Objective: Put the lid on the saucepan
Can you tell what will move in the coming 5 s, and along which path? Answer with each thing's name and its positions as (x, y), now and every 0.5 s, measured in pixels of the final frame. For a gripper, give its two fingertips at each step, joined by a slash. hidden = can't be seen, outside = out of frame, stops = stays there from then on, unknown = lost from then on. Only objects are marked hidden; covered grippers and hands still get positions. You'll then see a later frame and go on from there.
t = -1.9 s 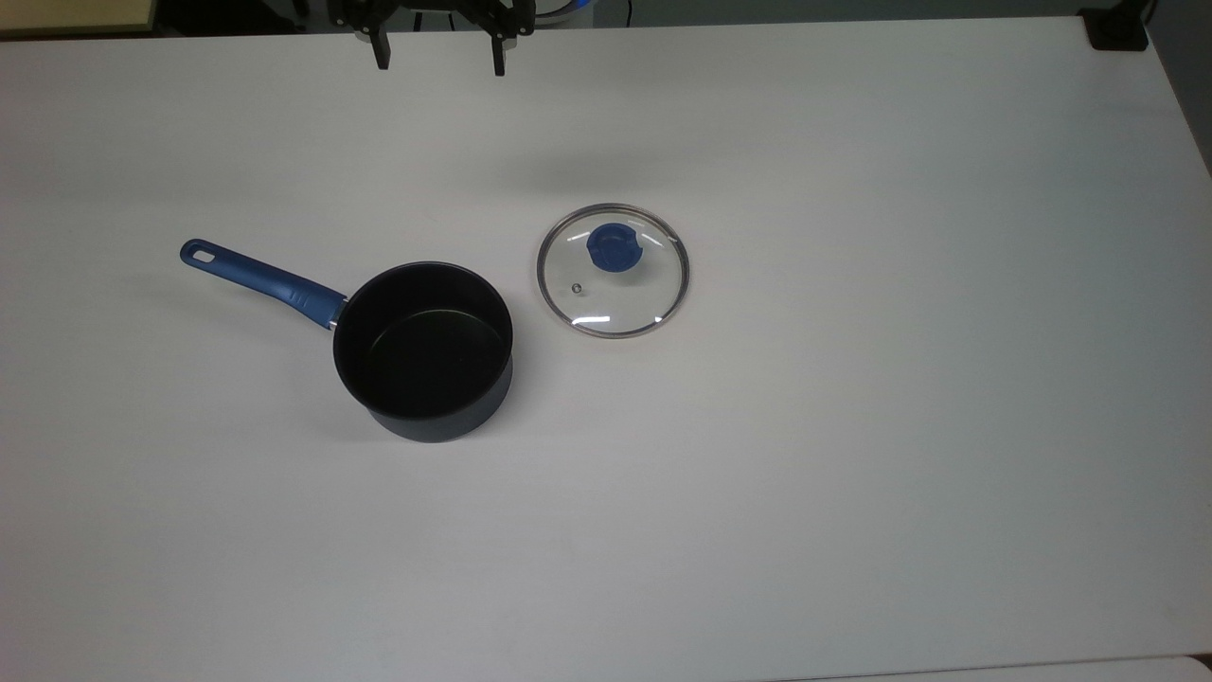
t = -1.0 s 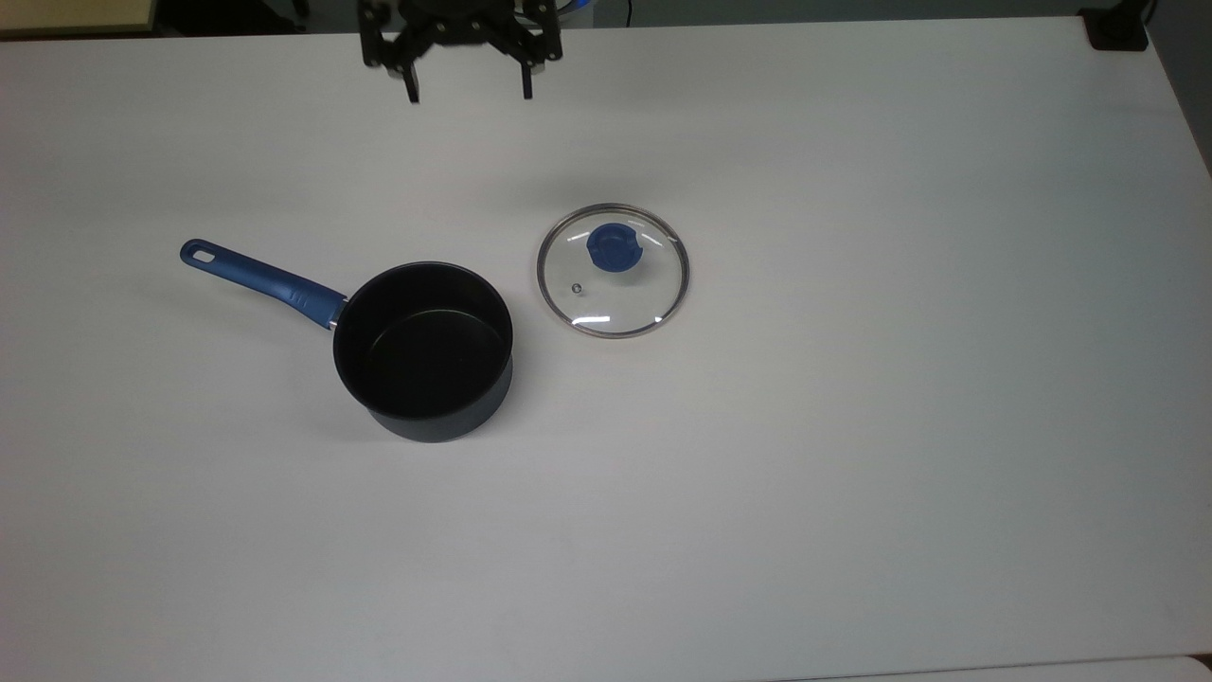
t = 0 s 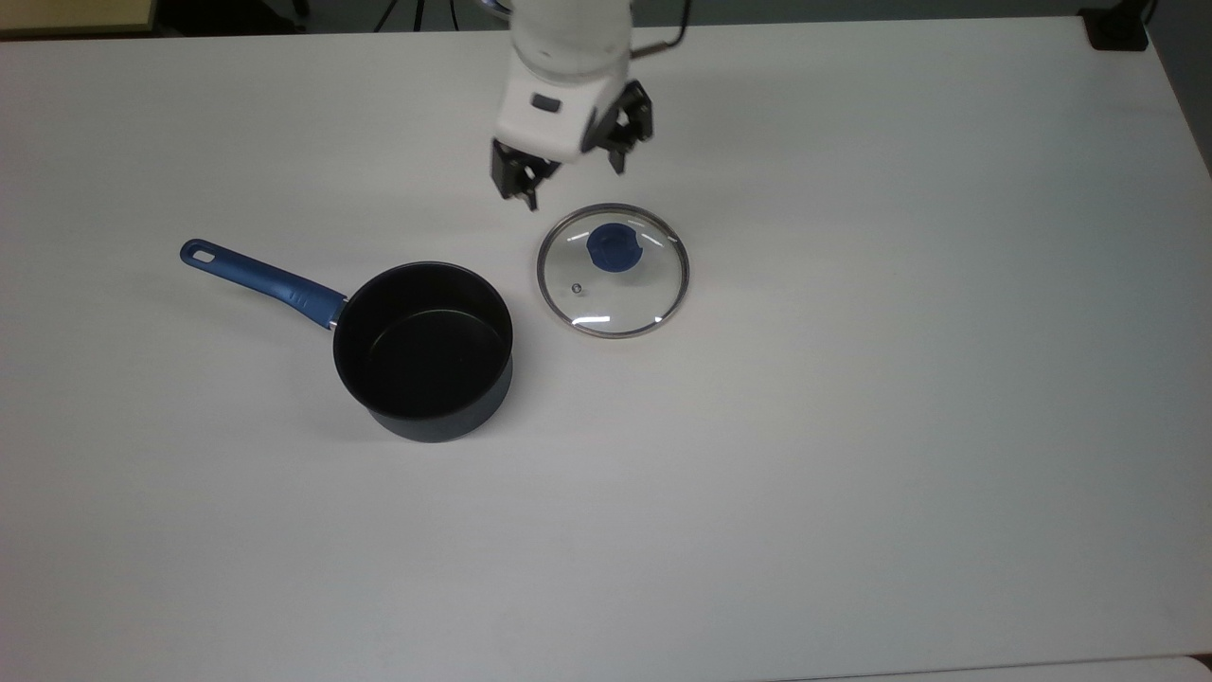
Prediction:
glass lid with blue knob: (614, 269) (614, 269) (614, 269) (614, 269) (612, 269) (610, 271) (599, 246) (568, 221) (526, 220) (475, 254) (447, 309)
gripper: (534, 205)/(614, 172) (576, 245)/(654, 226) (584, 256)/(652, 236) (589, 272)/(653, 253) (597, 274)/(645, 259) (595, 275)/(643, 259) (584, 247)/(635, 231) (546, 199)/(602, 186) (506, 200)/(566, 190) (433, 223)/(496, 217) (416, 292)/(478, 286)

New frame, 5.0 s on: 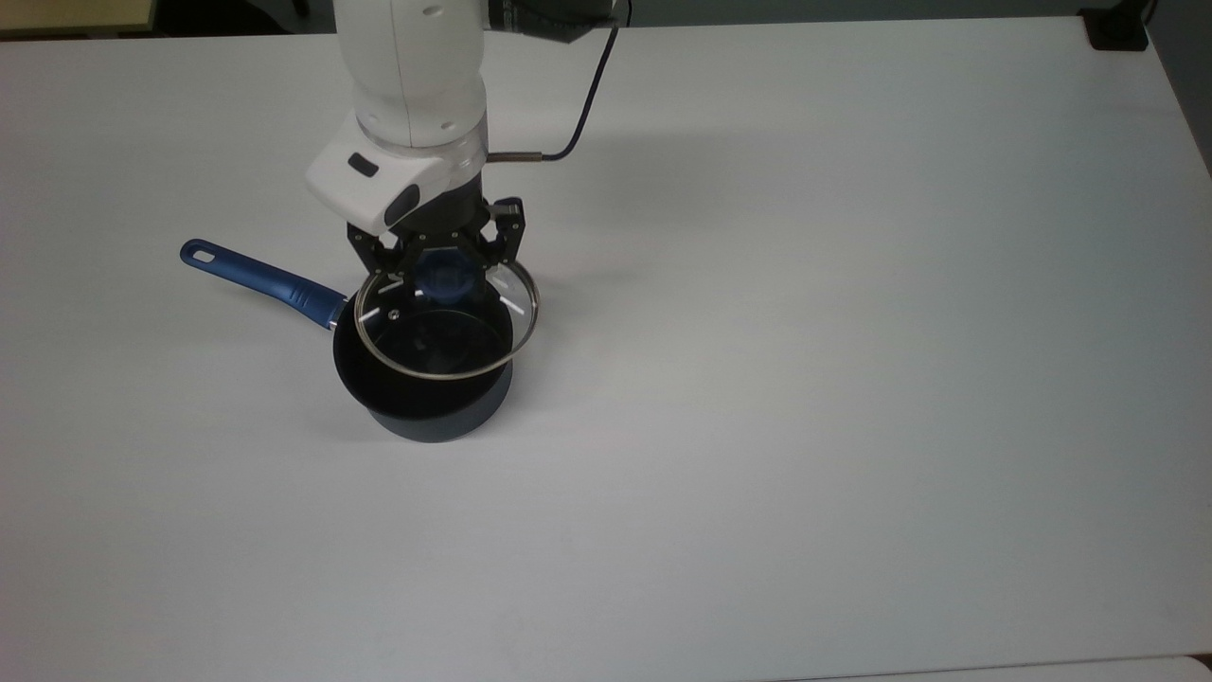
glass lid with blue knob: (447, 311) (445, 323) (443, 337) (444, 339) (446, 342) (448, 354) (442, 354) (430, 353) (422, 352) (410, 347) (400, 335)
black saucepan with blue handle: (401, 343) (401, 343) (401, 343) (401, 343) (401, 343) (401, 343) (401, 343) (393, 343) (386, 343) (378, 343) (375, 342)
gripper: (416, 293)/(478, 288) (415, 306)/(476, 301) (413, 324)/(475, 319) (414, 327)/(475, 322) (417, 331)/(478, 326) (420, 353)/(481, 348) (413, 353)/(475, 348) (398, 352)/(460, 347) (396, 353)/(458, 346) (368, 349)/(430, 342) (363, 331)/(425, 322)

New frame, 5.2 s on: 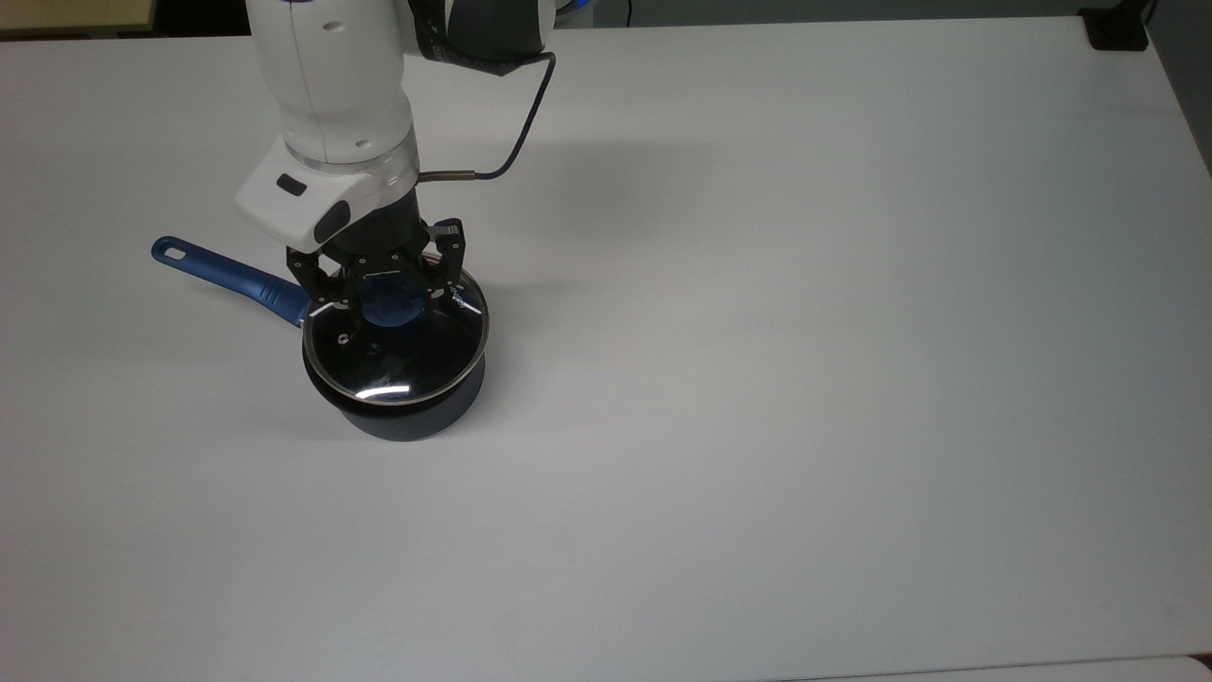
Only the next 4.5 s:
gripper: (364, 323)/(426, 315) (368, 323)/(429, 314) (363, 324)/(423, 316) (363, 331)/(424, 323) (362, 338)/(423, 330) (349, 340)/(409, 333) (342, 341)/(409, 333) (311, 324)/(410, 315) (294, 146)/(402, 152) (337, 98)/(443, 102)

